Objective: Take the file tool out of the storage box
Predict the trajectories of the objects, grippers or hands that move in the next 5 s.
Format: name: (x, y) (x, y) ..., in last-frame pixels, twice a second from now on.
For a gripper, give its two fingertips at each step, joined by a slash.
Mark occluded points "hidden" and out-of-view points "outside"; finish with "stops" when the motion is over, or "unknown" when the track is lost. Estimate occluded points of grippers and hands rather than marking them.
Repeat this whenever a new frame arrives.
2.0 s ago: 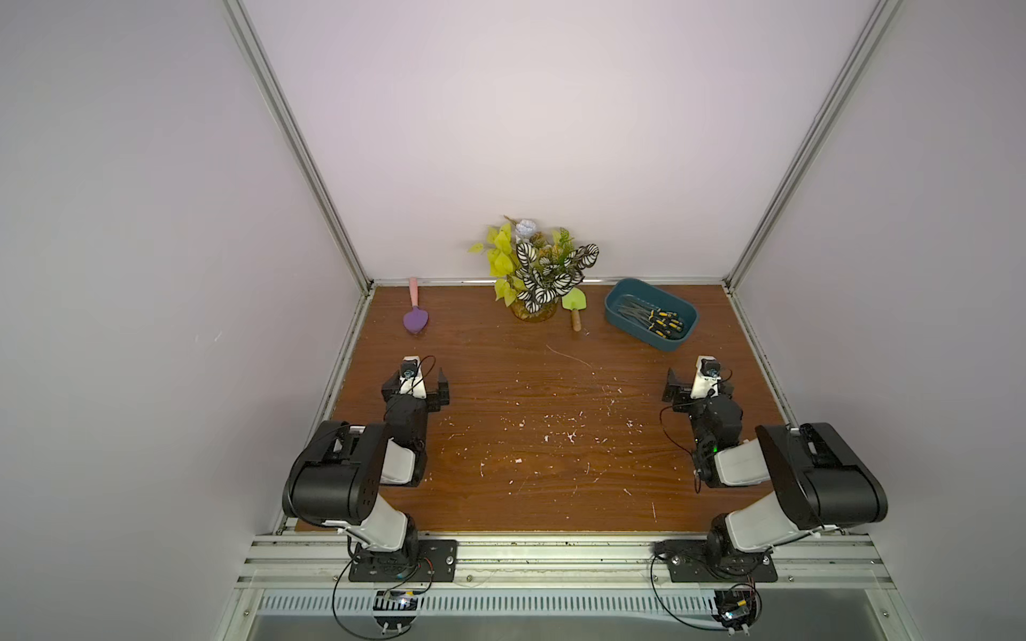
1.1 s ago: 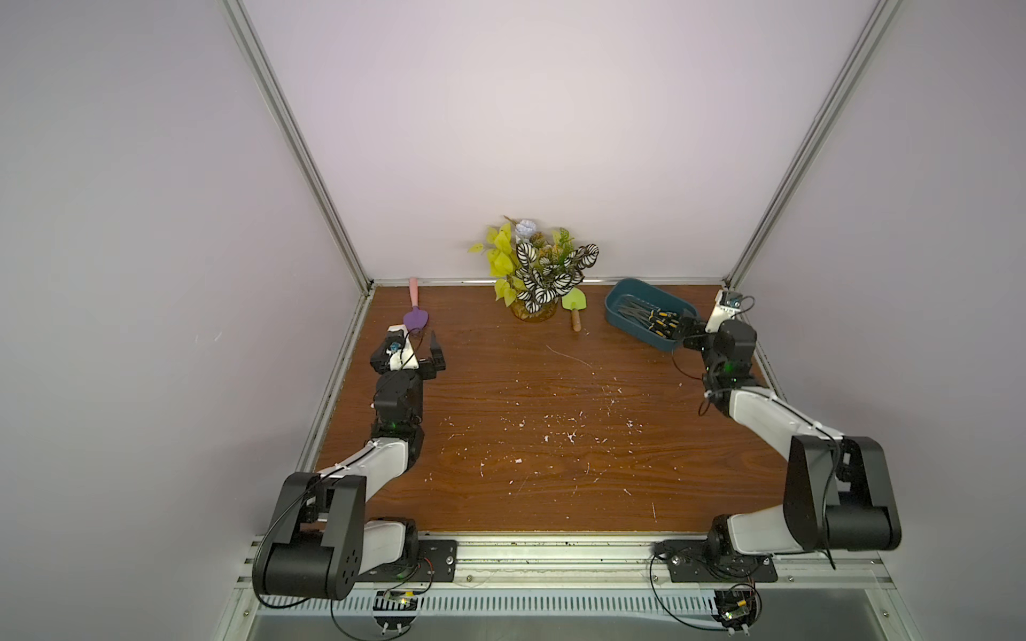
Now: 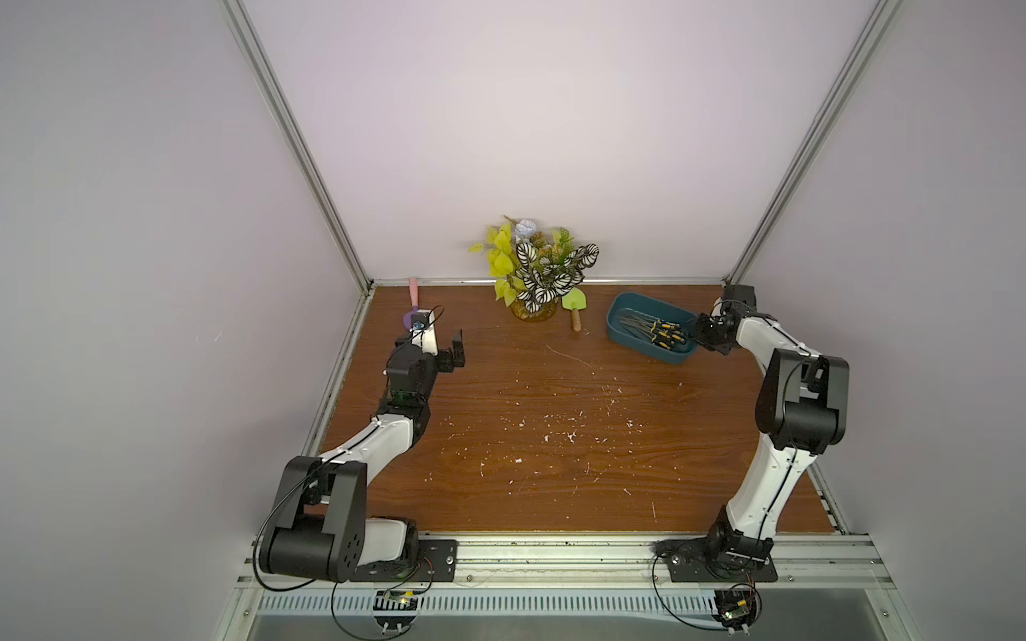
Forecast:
teal storage box: (652, 327) (640, 374) (617, 410) (593, 421) (593, 421) (593, 421) (592, 421) (577, 417) (534, 399) (514, 393) (513, 393)
file with yellow-black handle: (652, 329) (637, 373) (612, 407) (588, 418) (588, 418) (588, 418) (587, 418) (574, 417) (534, 399) (513, 392) (511, 391)
file with yellow-black handle: (651, 327) (635, 370) (609, 404) (585, 415) (585, 415) (585, 415) (583, 415) (571, 413) (529, 397) (509, 391) (508, 391)
file with yellow-black handle: (649, 332) (635, 377) (612, 412) (590, 423) (590, 423) (590, 423) (588, 423) (574, 421) (534, 404) (516, 398) (515, 397)
robot's left gripper: (423, 329)/(461, 331) (441, 325)/(477, 328) (456, 321)/(490, 329) (466, 327)/(499, 339) (529, 361)/(555, 381) (551, 366)/(572, 383) (563, 381)/(573, 390) (563, 381)/(564, 382) (507, 375)/(508, 376) (483, 374)/(487, 375) (465, 356)/(486, 357)
robot's right gripper: (697, 337)/(698, 338) (699, 355)/(701, 354) (629, 382)/(630, 381) (594, 366)/(606, 353) (654, 325)/(674, 324) (657, 331)/(675, 332) (659, 337)/(675, 338) (660, 341)/(673, 342) (612, 343)/(626, 343) (556, 351)/(570, 351) (503, 353)/(516, 351)

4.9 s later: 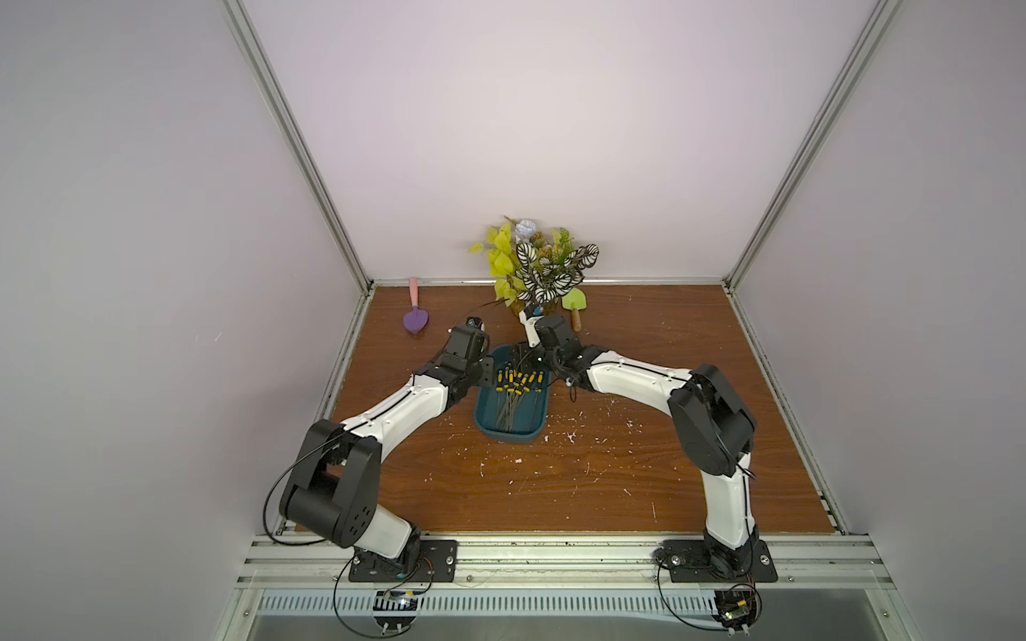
file with yellow-black handle: (511, 391) (511, 391) (515, 396) (541, 377) (564, 384) (563, 401) stops
robot's left gripper: (470, 362)/(490, 363) (446, 349)/(467, 347) (448, 349)/(469, 348) (459, 352)/(480, 352) (473, 363)/(491, 364) (473, 365)/(490, 366) (469, 367)/(486, 368) (462, 369)/(480, 370) (460, 368)/(478, 369) (447, 353)/(475, 352) (441, 352)/(477, 352)
robot's right gripper: (508, 352)/(522, 350) (497, 368)/(509, 366) (504, 372)/(508, 371) (505, 343)/(509, 343) (577, 352)/(582, 353) (559, 368)/(563, 369) (554, 371)/(559, 372) (551, 366)/(559, 367) (552, 362)/(561, 362) (506, 347)/(515, 344) (488, 364)/(496, 360)

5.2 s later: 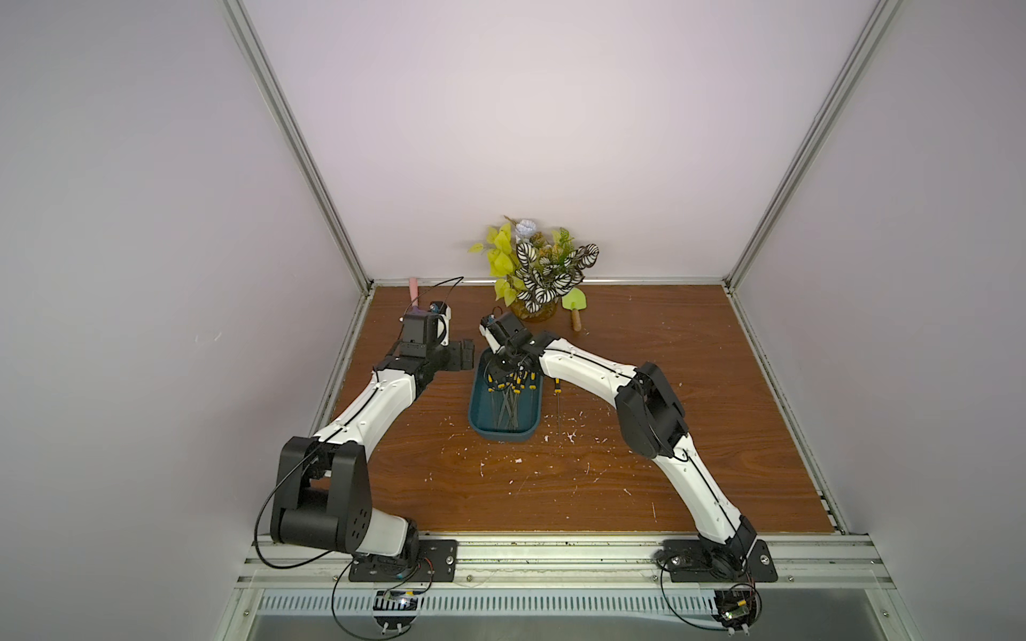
teal storage box: (507, 391) (507, 391) (507, 391) (507, 391) (512, 393) (538, 403) (540, 404) (540, 404) (540, 404) (535, 408) (518, 415)
file with yellow-black handle: (502, 389) (503, 394) (508, 392) (520, 386) (538, 381) (577, 378) (587, 378) (600, 385) (609, 390) (607, 393) (599, 395)
file with yellow-black handle: (508, 396) (508, 396) (509, 396) (513, 395) (520, 396) (541, 404) (543, 405) (543, 405) (543, 405) (540, 408) (526, 413)
robot's left gripper: (435, 348)/(472, 347) (433, 348)/(470, 347) (433, 348)/(470, 347) (433, 349)/(470, 348) (435, 349)/(471, 348) (439, 350)/(475, 350) (445, 352)/(480, 354) (461, 364)/(492, 364) (481, 391)/(503, 387) (490, 396)/(503, 394) (487, 393)/(489, 393)
robot's right gripper: (486, 365)/(494, 362) (486, 368)/(494, 365) (491, 371)/(497, 369) (488, 363)/(493, 361) (530, 345)/(535, 344) (570, 350)/(574, 351) (596, 328)/(601, 329) (603, 350)/(608, 350) (598, 357)/(603, 357) (594, 359)/(599, 359) (583, 365)/(588, 364)

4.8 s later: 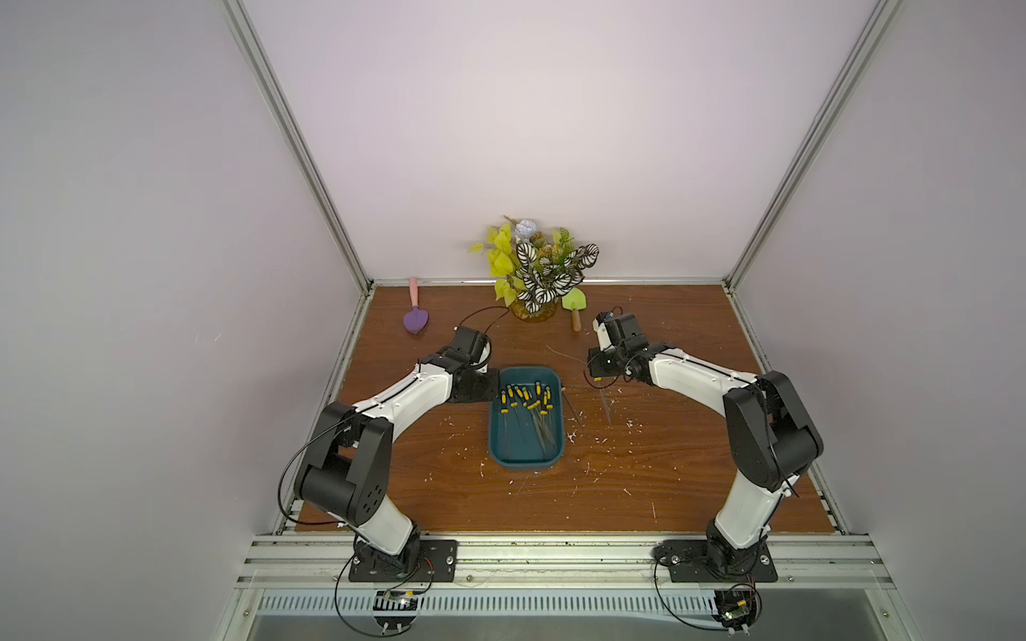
teal storage box: (526, 417) (502, 411) (478, 406) stops
file with yellow-black handle: (603, 394) (591, 396) (580, 397) (572, 402) (565, 405) (564, 405) (569, 400) stops
file with yellow-black handle: (534, 413) (510, 411) (486, 409) stops
robot's left gripper: (493, 392)/(495, 391) (463, 389)/(465, 389) (449, 380)/(451, 380) (449, 379)/(450, 379) (448, 378)/(450, 378) (447, 377)/(449, 377) (448, 377)/(450, 377) (447, 377)/(449, 377) (441, 371)/(452, 370) (435, 363)/(450, 361) (430, 364)/(447, 362)
robot's right gripper: (588, 362)/(593, 362) (570, 381)/(574, 381) (567, 367)/(571, 366) (559, 374)/(564, 374) (557, 375)/(562, 376) (559, 375)/(564, 376) (566, 371)/(571, 371) (562, 366)/(567, 366) (562, 371)/(569, 372) (561, 369)/(570, 369) (504, 352)/(515, 350)

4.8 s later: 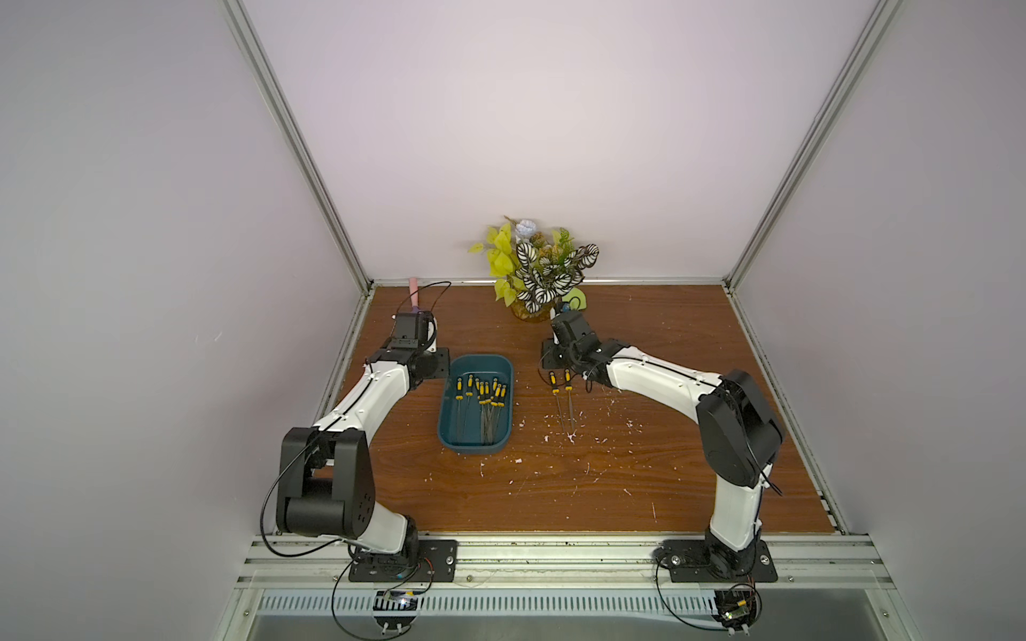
file with yellow-black handle: (484, 407) (484, 407) (484, 407) (484, 407) (486, 406) (496, 393) (542, 387) (592, 394) (585, 397) stops
robot's right gripper: (542, 350)/(552, 349) (479, 380)/(489, 376) (468, 376)/(478, 373) (473, 383)/(482, 380) (473, 382)/(478, 380) (475, 368)/(479, 366) (548, 342)/(553, 342) (587, 358)/(592, 358) (577, 364)/(582, 364) (576, 369)/(581, 369) (563, 360)/(572, 360)

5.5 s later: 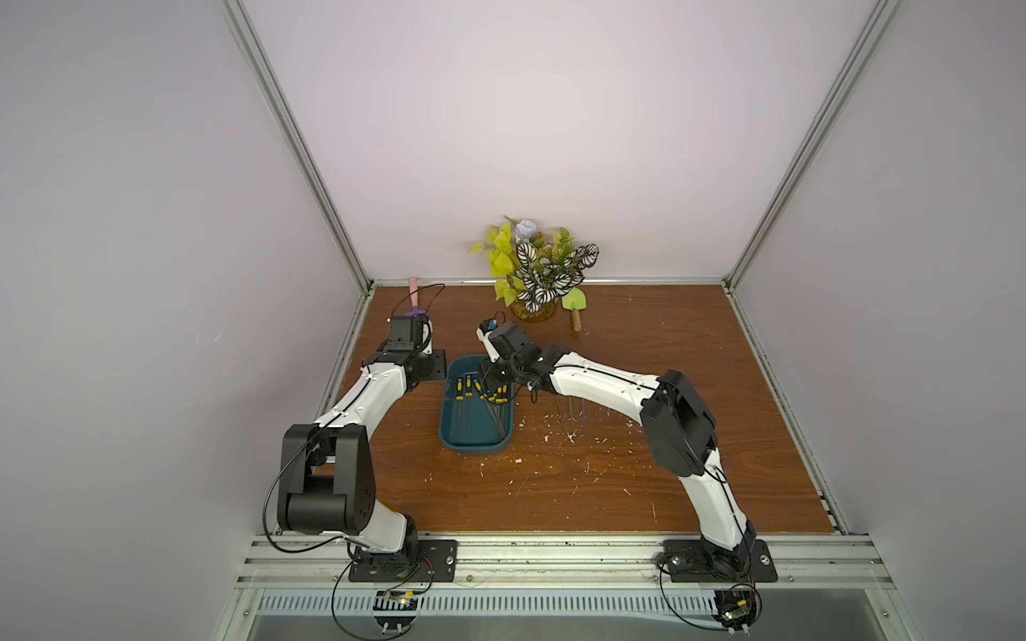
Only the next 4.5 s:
robot's right gripper: (480, 370)/(488, 367) (465, 379)/(473, 375) (463, 382)/(471, 377) (474, 386)/(482, 381) (478, 384)/(485, 378) (480, 381)/(491, 377) (485, 404)/(497, 399) (485, 402)/(497, 397) (487, 396)/(488, 395) (481, 387)/(481, 387)

